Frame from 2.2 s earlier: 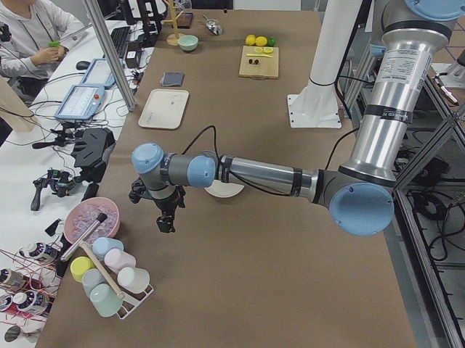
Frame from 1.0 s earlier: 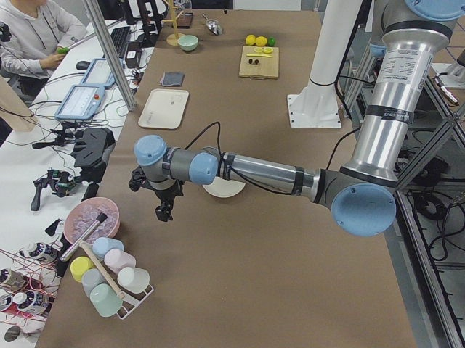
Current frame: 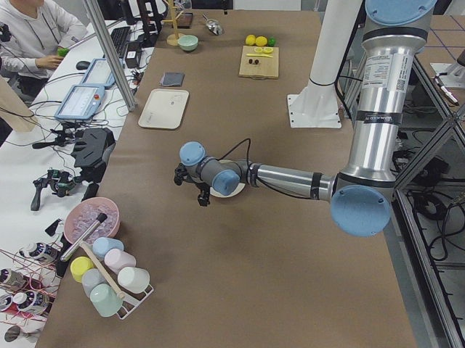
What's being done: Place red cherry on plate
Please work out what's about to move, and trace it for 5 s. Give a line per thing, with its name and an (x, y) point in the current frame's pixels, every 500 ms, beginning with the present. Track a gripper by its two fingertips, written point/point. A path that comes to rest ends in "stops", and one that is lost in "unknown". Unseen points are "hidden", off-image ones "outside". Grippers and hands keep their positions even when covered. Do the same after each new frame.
round cream plate: (224, 179) (224, 179) (224, 177) (220, 168) (209, 149) (200, 130) (212, 118) (224, 106) (230, 105) stops
left gripper: (202, 206)/(208, 204) (212, 210)/(218, 209) (215, 205)/(220, 204) (214, 192)/(218, 192) (206, 169)/(211, 168) (201, 146)/(206, 146) (216, 132)/(220, 131) (230, 117)/(234, 116) (233, 119)/(237, 117) (219, 138)/(223, 137) (208, 155)/(212, 154)
right gripper: (225, 14)/(227, 14) (225, 15)/(227, 15) (225, 15)/(227, 15) (225, 15)/(227, 15) (225, 16)/(227, 16) (225, 17)/(227, 17) (225, 17)/(227, 17) (225, 17)/(227, 17) (225, 18)/(227, 18) (223, 19)/(226, 19) (224, 24)/(226, 23)

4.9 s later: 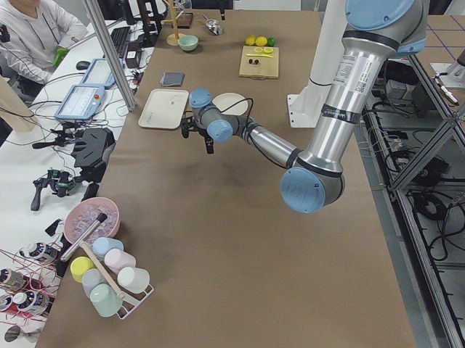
left gripper: (209, 154)/(212, 153) (208, 158)/(212, 158) (208, 162)/(212, 162) stops
right gripper: (222, 20)/(225, 20) (230, 40)/(232, 39) (238, 60)/(240, 58) (243, 66)/(246, 62) (246, 65)/(251, 61) (247, 64)/(250, 61) (248, 63)/(250, 61) (248, 63)/(250, 61) (249, 63)/(250, 61) (247, 65)/(249, 63) (245, 67)/(247, 64)

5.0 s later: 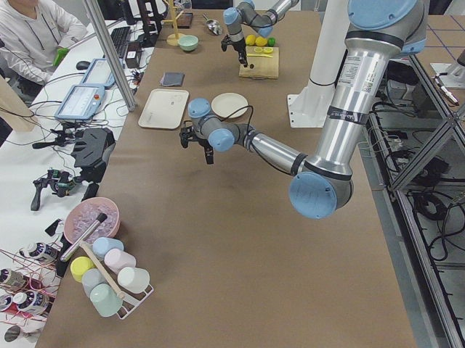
pair of dark red cherries: (249, 66) (237, 70) (230, 82) (228, 93) (227, 100) stops
left gripper: (208, 164)/(212, 164) (208, 165)/(212, 164) (208, 165)/(212, 165) (208, 165)/(212, 165) (208, 165)/(212, 165) (204, 167)/(208, 167) (197, 189)/(202, 189) (187, 229)/(194, 228) (181, 251)/(190, 251) (180, 256)/(188, 256) (178, 261)/(187, 261)
right gripper: (245, 67)/(247, 65) (233, 71)/(235, 69) (226, 83)/(228, 80) (222, 89)/(227, 83) (218, 90)/(226, 81) (216, 66)/(221, 56) (217, 45)/(220, 38) (221, 30)/(224, 26) (224, 20)/(226, 19) (225, 16)/(227, 16) (226, 13)/(228, 13)

